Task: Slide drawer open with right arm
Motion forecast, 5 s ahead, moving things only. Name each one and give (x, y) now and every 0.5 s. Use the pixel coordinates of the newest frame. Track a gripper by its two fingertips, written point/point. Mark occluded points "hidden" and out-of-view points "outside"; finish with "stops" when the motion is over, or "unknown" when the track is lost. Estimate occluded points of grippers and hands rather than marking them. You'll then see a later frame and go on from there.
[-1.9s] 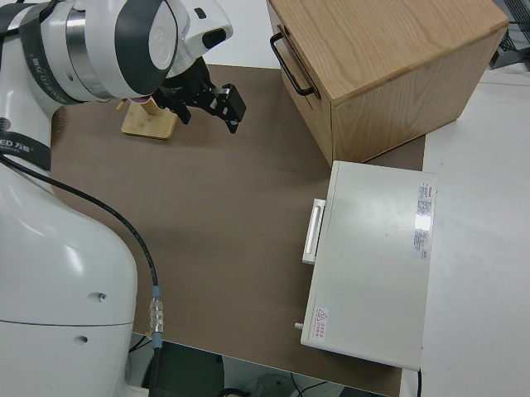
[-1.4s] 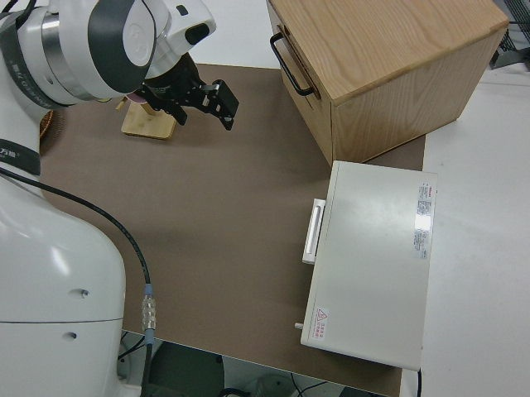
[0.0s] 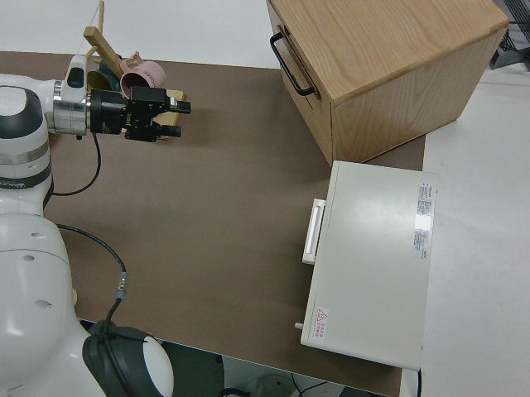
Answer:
wooden drawer with black handle: (358, 46) (358, 46) (358, 46) (358, 46) (358, 46) (358, 46) (358, 46) (358, 46) (358, 46) (353, 48) (326, 61)
black two-finger gripper: (190, 108)/(181, 131) (198, 99)/(194, 124) (207, 90)/(206, 116) (215, 80)/(218, 108) (230, 68)/(236, 97) (247, 54)/(255, 85) (265, 46)/(273, 80) (278, 46)/(285, 72) (288, 51)/(292, 61) (284, 53)/(288, 61) (258, 67)/(261, 74)

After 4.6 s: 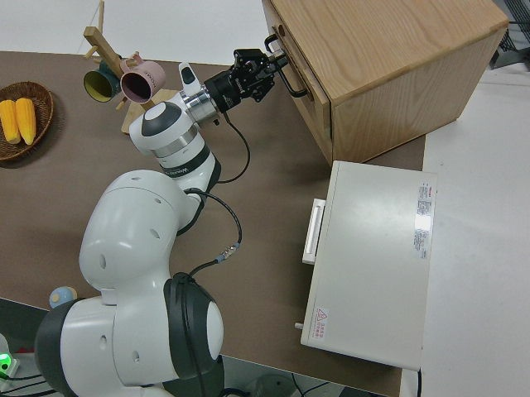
wooden drawer with black handle: (352, 49) (319, 64) (287, 79) (259, 92) (252, 95) (249, 97) stops
small green carton: hidden hidden hidden (243, 114) (236, 117) (232, 119) stops
black two-finger gripper: (283, 54)/(287, 61) (251, 70)/(254, 78) (219, 87)/(222, 94) (192, 101)/(195, 108) (185, 105)/(187, 112) (169, 102)/(177, 121) (154, 101)/(166, 129) (149, 109)/(153, 137) (144, 118)/(141, 146) (144, 126)/(131, 152) (161, 136)/(132, 151)

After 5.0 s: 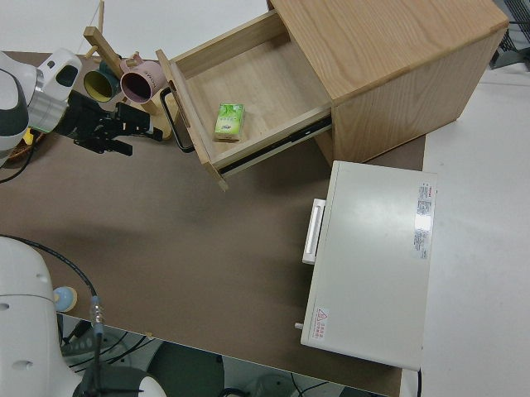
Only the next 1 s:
black two-finger gripper: (161, 136)/(132, 151) (199, 147)/(156, 144) (217, 145)/(170, 138)

